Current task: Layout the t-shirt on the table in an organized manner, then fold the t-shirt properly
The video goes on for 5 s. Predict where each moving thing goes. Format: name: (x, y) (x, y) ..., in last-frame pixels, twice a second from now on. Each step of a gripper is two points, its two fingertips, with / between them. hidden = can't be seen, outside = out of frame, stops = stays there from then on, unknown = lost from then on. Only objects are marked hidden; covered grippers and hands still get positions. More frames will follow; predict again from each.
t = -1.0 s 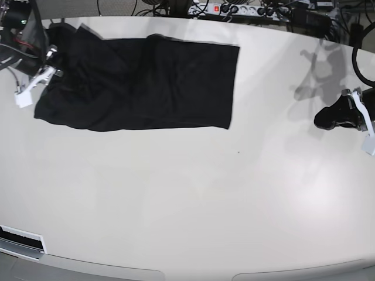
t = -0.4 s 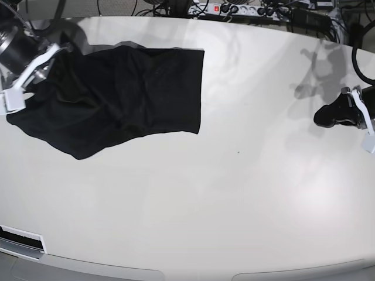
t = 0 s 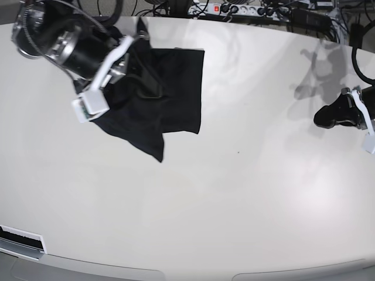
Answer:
black t-shirt: (142, 94) (195, 88) (206, 88) (206, 88) (206, 88) (204, 87) (208, 81) (207, 81) (206, 81) (208, 83) (197, 117)
robot's left gripper: (322, 120)/(321, 120) (322, 121)/(322, 121) (314, 114)/(314, 114) (252, 88)/(252, 88) (204, 50)/(204, 50) (227, 56)/(227, 55) (256, 126)/(256, 126) (237, 76)/(237, 76) (236, 49)/(236, 49) (233, 44)/(233, 43) (249, 108)/(249, 107)
robot's right gripper: (161, 96)/(157, 99) (259, 68)/(239, 102) (195, 122)/(194, 124) (179, 136)/(179, 136) (168, 156)/(167, 157) (145, 132)/(145, 133) (143, 112)/(143, 113) (146, 130)/(145, 131) (150, 128)/(149, 129) (145, 107)/(145, 107) (155, 74)/(154, 75)

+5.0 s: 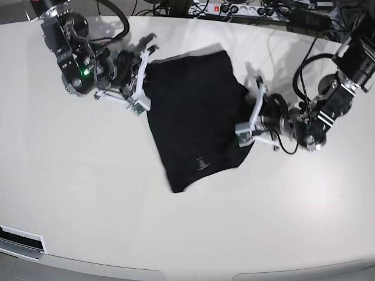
robot's left gripper: (249, 108)/(249, 107) (260, 172)/(260, 171) (293, 164)/(293, 164) (286, 143)/(286, 143) (286, 135)/(286, 134) (272, 91)/(272, 91) (274, 26)/(274, 26) outside outside outside outside
robot's right gripper: (155, 74)/(154, 75) (146, 87)/(146, 88) (173, 77)/(173, 77) (170, 75)/(170, 75) (190, 79)/(190, 79) (172, 77)/(172, 78) (133, 13)/(132, 13) outside outside outside outside

